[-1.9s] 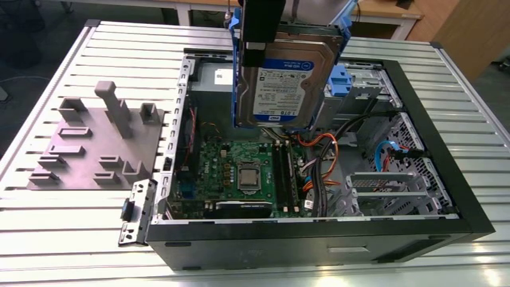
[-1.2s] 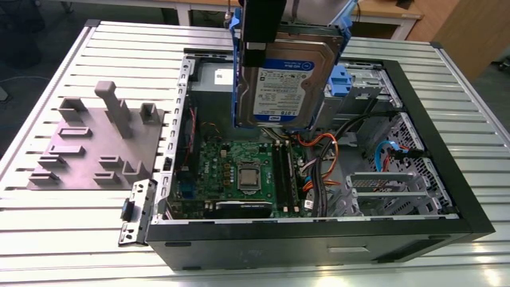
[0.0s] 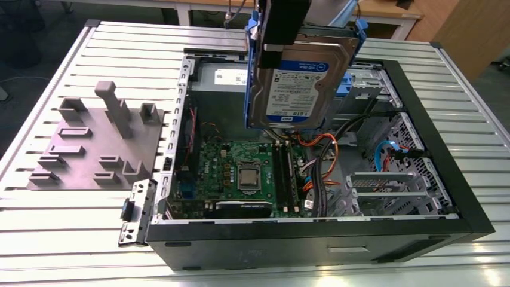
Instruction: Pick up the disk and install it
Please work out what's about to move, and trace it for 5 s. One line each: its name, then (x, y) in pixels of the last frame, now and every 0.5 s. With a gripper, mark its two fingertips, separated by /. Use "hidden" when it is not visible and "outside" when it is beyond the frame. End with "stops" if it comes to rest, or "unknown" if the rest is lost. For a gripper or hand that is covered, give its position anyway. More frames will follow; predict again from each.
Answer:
hard disk in blue caddy: (298, 81) (299, 81) (300, 82) (302, 84) (307, 86) (315, 87) (321, 88) (322, 88) (322, 90) (324, 92) (328, 93)
gripper: (270, 49)/(271, 64) (271, 49)/(272, 64) (271, 50)/(272, 66) (271, 53)/(273, 69) (277, 54)/(279, 70) (287, 55)/(289, 71) (293, 56)/(295, 71) (294, 56)/(297, 72) (294, 57)/(297, 73) (295, 60)/(298, 76) (297, 63)/(300, 79)

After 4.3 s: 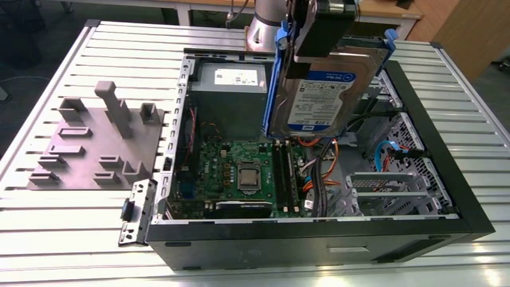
hard disk in blue caddy: (323, 91) (327, 92) (330, 94) (334, 96) (338, 97) (340, 100) (341, 102) (343, 105) (350, 108) (354, 114) (356, 117)
gripper: (294, 59)/(298, 75) (296, 62)/(299, 78) (302, 64)/(305, 80) (308, 65)/(312, 81) (309, 65)/(312, 81) (309, 65)/(312, 81) (309, 66)/(313, 83) (311, 71)/(315, 88) (321, 75)/(326, 93) (324, 82)/(329, 100) (324, 85)/(329, 104)

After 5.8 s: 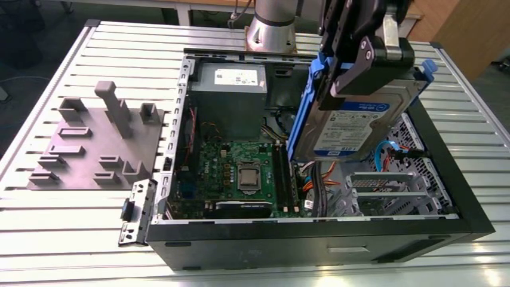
hard disk in blue caddy: (356, 119) (358, 122) (364, 125) (379, 130) (389, 133) (398, 136) (407, 139) (414, 141) (420, 143) (421, 143) (424, 144)
gripper: (325, 86)/(330, 104) (325, 88)/(330, 106) (332, 92)/(337, 111) (348, 97)/(354, 116) (361, 103)/(368, 122) (371, 108)/(379, 127) (380, 111)/(388, 131) (388, 114)/(397, 133) (395, 116)/(404, 135) (397, 116)/(406, 136) (399, 117)/(408, 136)

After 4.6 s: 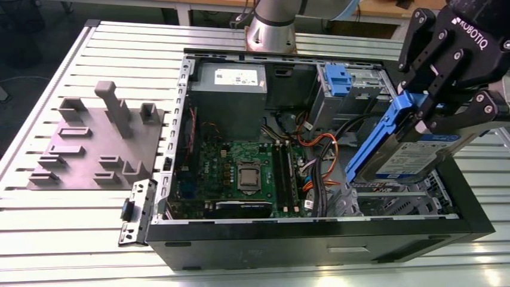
hard disk in blue caddy: (422, 143) (425, 145) (426, 146) (426, 149) (426, 151) (425, 154) (423, 155) (421, 158) (420, 160) (419, 160) (408, 170)
gripper: (397, 116)/(406, 136) (400, 117)/(410, 136) (403, 118)/(412, 138) (403, 121)/(412, 141) (404, 124)/(413, 143) (404, 126)/(413, 145) (403, 128)/(411, 147) (399, 133)/(408, 152) (397, 136)/(405, 154) stops

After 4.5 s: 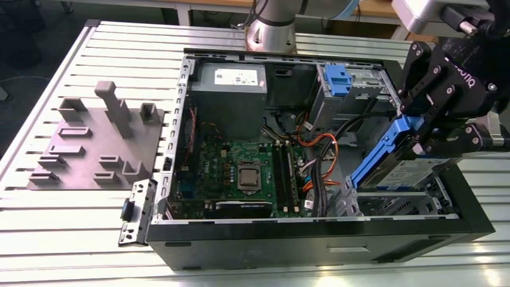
hard disk in blue caddy: (419, 160) (408, 170) (396, 179) (384, 188) (373, 198) stops
gripper: (397, 136)/(405, 155) (396, 135)/(405, 157) (392, 139)/(402, 162) (389, 146)/(396, 164) (388, 156)/(390, 161) (385, 162)/(386, 163) (382, 166)/(382, 166) (379, 170)/(379, 170) stops

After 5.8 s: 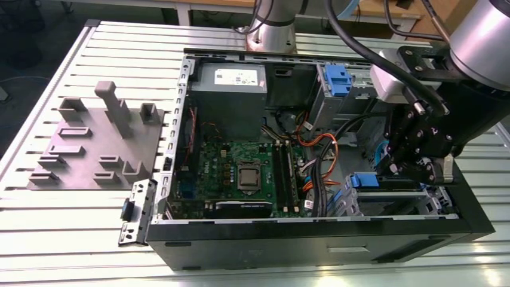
gripper: (385, 171)/(385, 171) (387, 171)/(387, 171) (389, 169)/(389, 169) (391, 169)/(392, 169) (394, 169)/(394, 169) (395, 169)/(395, 169) (395, 169)/(395, 169) (396, 169)/(396, 169) (396, 169)/(396, 169) (396, 169)/(396, 169) (400, 169)/(400, 169)

